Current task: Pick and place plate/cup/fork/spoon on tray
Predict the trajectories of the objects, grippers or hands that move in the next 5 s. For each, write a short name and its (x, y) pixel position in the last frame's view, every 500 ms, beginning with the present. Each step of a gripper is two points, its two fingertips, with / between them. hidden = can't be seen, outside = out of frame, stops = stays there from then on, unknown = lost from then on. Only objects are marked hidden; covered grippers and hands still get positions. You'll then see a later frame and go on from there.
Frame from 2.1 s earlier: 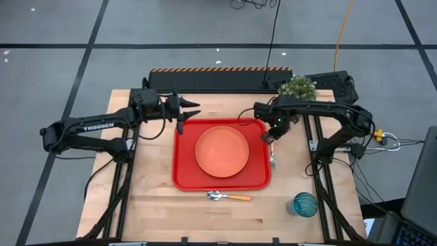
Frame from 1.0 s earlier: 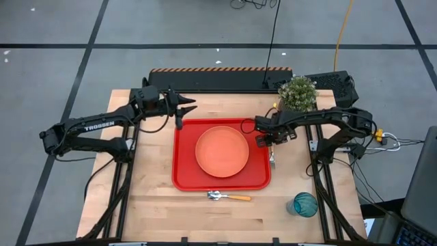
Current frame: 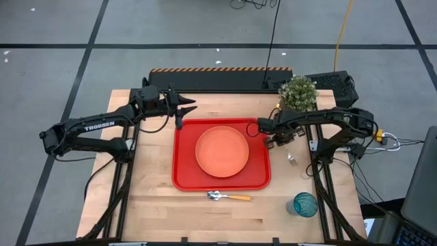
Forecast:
fork with pale wooden handle: (285, 143) (272, 131) (267, 144) (262, 152) (259, 154) (257, 153) (257, 152) (257, 150) (252, 146) (237, 135) (223, 123)
robot's left gripper: (196, 102)/(197, 107) (196, 102)/(197, 107) (196, 101)/(197, 105) (199, 111)/(200, 116) (198, 106)/(200, 111) (198, 104)/(199, 109) (198, 105)/(199, 110) (198, 104)/(199, 109) (198, 104)/(199, 109) (197, 110)/(198, 115) (201, 111)/(202, 116)
robot's right gripper: (283, 142)/(284, 142) (267, 128)/(267, 127) (261, 147)/(260, 146) (263, 159)/(262, 159) (258, 159)/(256, 159) (257, 158)/(256, 158) (258, 157)/(257, 157) (258, 157)/(257, 157) (252, 150)/(250, 150) (232, 141)/(231, 141) (216, 124)/(215, 123)

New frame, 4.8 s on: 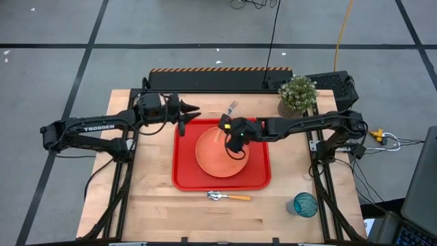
fork with pale wooden handle: (226, 121) (216, 126) (205, 139) (199, 148) (197, 161) (198, 169) (196, 172) (193, 171) (186, 160) (182, 156) (182, 154)
robot's left gripper: (200, 109)/(201, 113) (199, 109)/(201, 114) (180, 95)/(183, 100) (176, 94)/(179, 99) (176, 95)/(179, 100) (177, 96)/(179, 101) (177, 96)/(179, 101) (177, 96)/(180, 101) (177, 96)/(180, 101) (173, 95)/(176, 100) (160, 96)/(163, 101)
robot's right gripper: (222, 127)/(221, 127) (212, 132)/(211, 131) (201, 144)/(200, 143) (194, 151)/(193, 150) (195, 169)/(194, 168) (198, 180)/(197, 179) (196, 181)/(195, 181) (194, 180)/(192, 179) (183, 166)/(182, 165) (176, 159)/(175, 159) (183, 162)/(181, 161)

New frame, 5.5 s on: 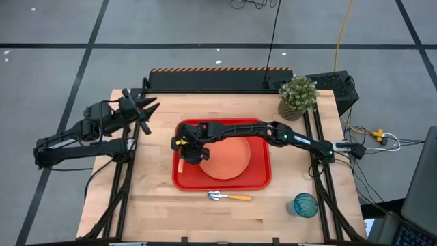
fork with pale wooden handle: (183, 152) (193, 156) stops
robot's left gripper: (158, 98)/(161, 103) (158, 98)/(161, 103) (158, 99)/(161, 104) (159, 100)/(162, 105) (159, 101)/(162, 106) (159, 99)/(162, 104) (164, 95)/(166, 100) (169, 97)/(172, 102) (171, 107)/(173, 112) stops
robot's right gripper: (182, 159)/(181, 158) (193, 163)/(192, 163) (197, 163)/(195, 163) (197, 168)/(191, 166) (193, 166)/(187, 163) (222, 178)/(223, 172) (238, 194)/(241, 189) (234, 200)/(235, 194) (234, 200)/(234, 194) (236, 201)/(237, 195) (233, 199)/(233, 197)

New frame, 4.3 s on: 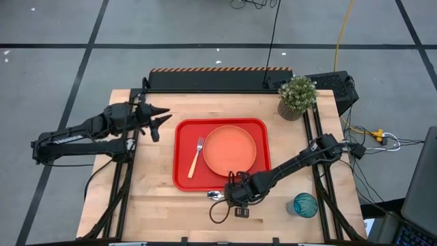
spoon with orange handle: (229, 196) (223, 198) (218, 199) stops
robot's left gripper: (170, 110)/(172, 115) (170, 110)/(172, 115) (170, 110)/(172, 115) (170, 110)/(172, 115) (170, 110)/(172, 115) (170, 111)/(172, 116) (170, 111)/(172, 116) (174, 122)/(175, 128) (191, 153)/(190, 159) (206, 175)/(205, 181) (212, 188)/(212, 193)
robot's right gripper: (235, 201)/(235, 195) (236, 198)/(236, 196) (225, 200)/(225, 199) (226, 198)/(226, 198) (228, 205)/(229, 198) (231, 200)/(231, 198) (228, 203)/(228, 202) (224, 197)/(224, 197) (236, 177)/(237, 171) (256, 140)/(259, 134) (266, 134)/(269, 129)

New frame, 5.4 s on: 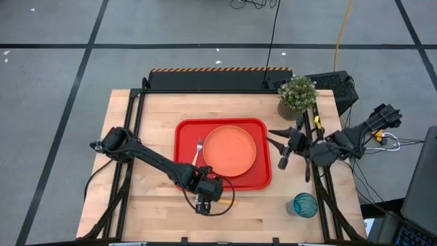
spoon with orange handle: (216, 200) (216, 200) (216, 200) (216, 199) (216, 199) hidden hidden hidden (185, 156) stops
robot's left gripper: (212, 191)/(212, 197) (211, 195)/(210, 200) (213, 196)/(212, 202) (214, 197)/(213, 201) (206, 202)/(206, 203) (190, 178)/(190, 179) (179, 167)/(177, 168) (177, 156)/(175, 156) (183, 148)/(182, 149) (183, 152)/(182, 152) (186, 157)/(185, 157)
robot's right gripper: (267, 135)/(270, 130) (267, 135)/(269, 130) (267, 136)/(269, 130) (267, 136)/(269, 130) (267, 136)/(269, 130) (267, 136)/(269, 130) (267, 136)/(269, 130) (267, 136)/(270, 130) (272, 129)/(275, 124) stops

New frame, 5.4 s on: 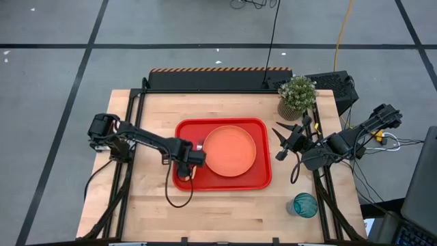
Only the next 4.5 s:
robot's left gripper: (187, 159)/(185, 159) (190, 152)/(184, 153) (199, 145)/(201, 152) (219, 145)/(222, 152) (194, 144)/(198, 149) (192, 150)/(197, 153) (192, 154)/(198, 156) (187, 163)/(194, 163) (184, 165)/(191, 165) (183, 164)/(189, 164)
robot's right gripper: (274, 127)/(277, 122) (274, 127)/(277, 122) (273, 127)/(277, 122) (270, 134)/(273, 129) (265, 130)/(268, 126) (263, 117)/(267, 114) (261, 123)/(265, 119) (260, 130)/(262, 125) stops

